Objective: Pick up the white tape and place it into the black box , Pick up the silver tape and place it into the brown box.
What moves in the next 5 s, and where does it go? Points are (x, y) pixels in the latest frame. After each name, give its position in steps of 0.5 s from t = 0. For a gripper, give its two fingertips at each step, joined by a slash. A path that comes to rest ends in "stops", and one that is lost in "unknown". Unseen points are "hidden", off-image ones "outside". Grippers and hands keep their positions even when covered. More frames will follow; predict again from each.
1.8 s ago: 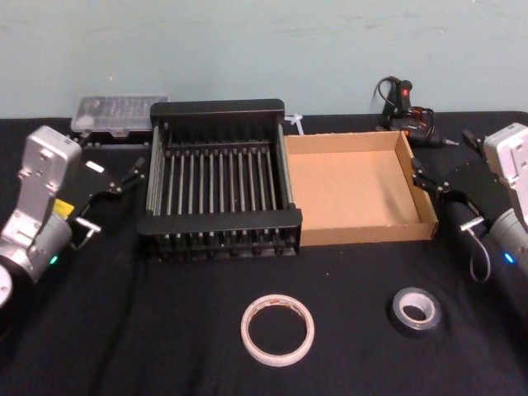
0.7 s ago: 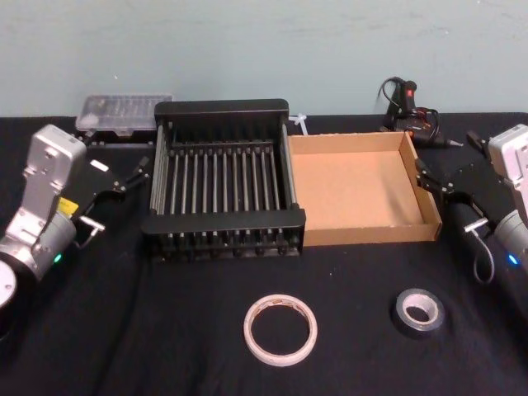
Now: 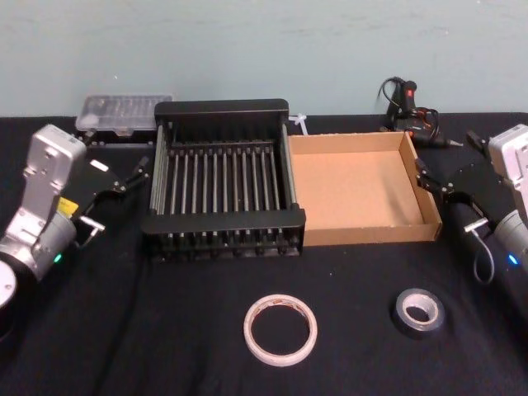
silver tape roll: (417, 313) (417, 313) (417, 313) (417, 313) (417, 313) (417, 313) (417, 313) (417, 313) (417, 313) (419, 311) (426, 308)
robot's right gripper: (419, 159)/(467, 136) (426, 171)/(476, 148) (433, 210)/(482, 185) (434, 265)/(479, 239) (430, 291)/(473, 267) (422, 299)/(463, 276) (422, 304)/(463, 281) (419, 303)/(460, 281) (418, 300)/(459, 279) (422, 298)/(455, 280) (432, 293)/(446, 286)

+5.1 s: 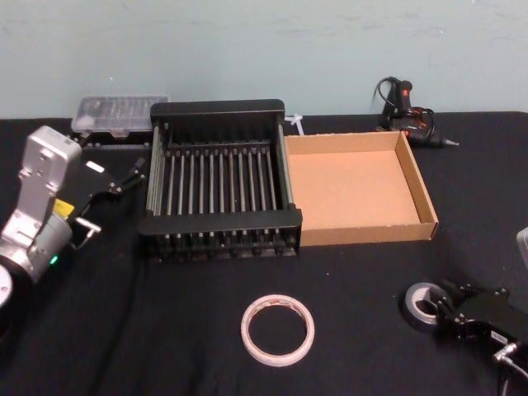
silver tape roll: (427, 307) (426, 304) (427, 284) (431, 258) (424, 232) (410, 206) (398, 189) (387, 178) (375, 172) (370, 172) (370, 176)
robot's right gripper: (435, 292)/(445, 287) (437, 292)/(444, 288) (435, 271)/(442, 267) (444, 241)/(452, 237) (438, 220)/(445, 217) (423, 192)/(431, 190) (409, 172)/(417, 170) (398, 164)/(405, 162) (383, 158)/(390, 156) (373, 153)/(380, 150) (370, 153)/(383, 148)

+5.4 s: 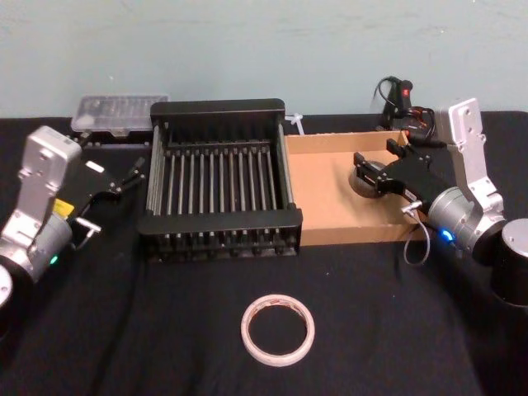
robot's right gripper: (362, 156)/(390, 145) (356, 158)/(397, 143) (358, 159)/(400, 145) (362, 173)/(403, 157) (366, 199)/(406, 179) (355, 224)/(394, 197) (331, 254)/(368, 219) (312, 283)/(346, 244) (287, 299)/(320, 257) (279, 309)/(310, 268) (277, 312)/(308, 271)

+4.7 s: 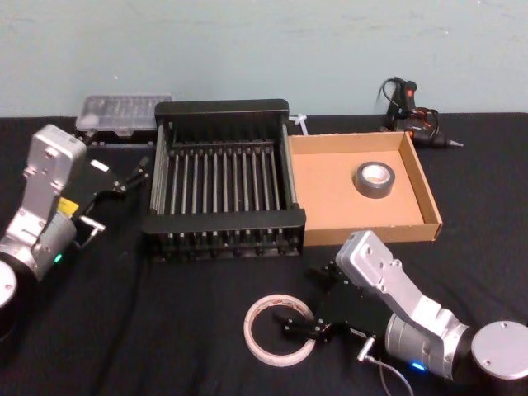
white tape roll: (280, 330) (280, 330) (280, 330) (280, 330) (280, 327) (281, 324) (282, 311) (284, 286) (291, 257) (295, 237) (285, 202)
robot's right gripper: (278, 311)/(310, 270) (277, 312)/(308, 271) (277, 312)/(308, 272) (282, 306)/(303, 277) (291, 296)/(298, 287) (294, 294)/(297, 290) (293, 287)/(297, 282) (296, 263)/(300, 259) (311, 229)/(316, 225) (316, 211)/(321, 208) (309, 179)/(313, 176)

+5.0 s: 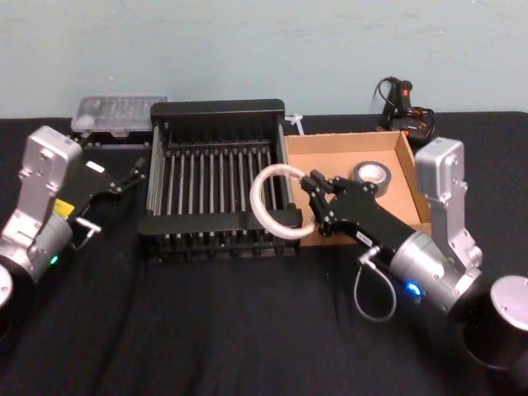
white tape roll: (285, 202) (279, 178) (271, 158) (259, 154) (246, 150) (247, 163) (249, 176) (250, 189) stops
robot's right gripper: (309, 179)/(313, 176) (301, 156)/(305, 153) (292, 136)/(296, 134) (275, 131)/(279, 128) (264, 129)/(268, 127) (259, 131)/(272, 124) (250, 136)/(280, 118) (247, 139)/(284, 116) (254, 143)/(292, 121) (272, 151)/(312, 129) (293, 156)/(337, 134)

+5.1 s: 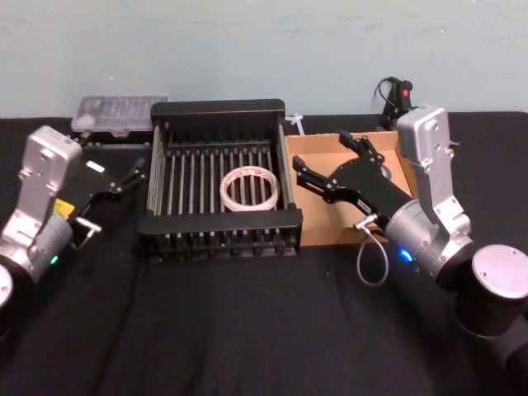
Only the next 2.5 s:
robot's right gripper: (299, 158)/(344, 136) (334, 159)/(382, 142) (347, 176)/(395, 164) stops

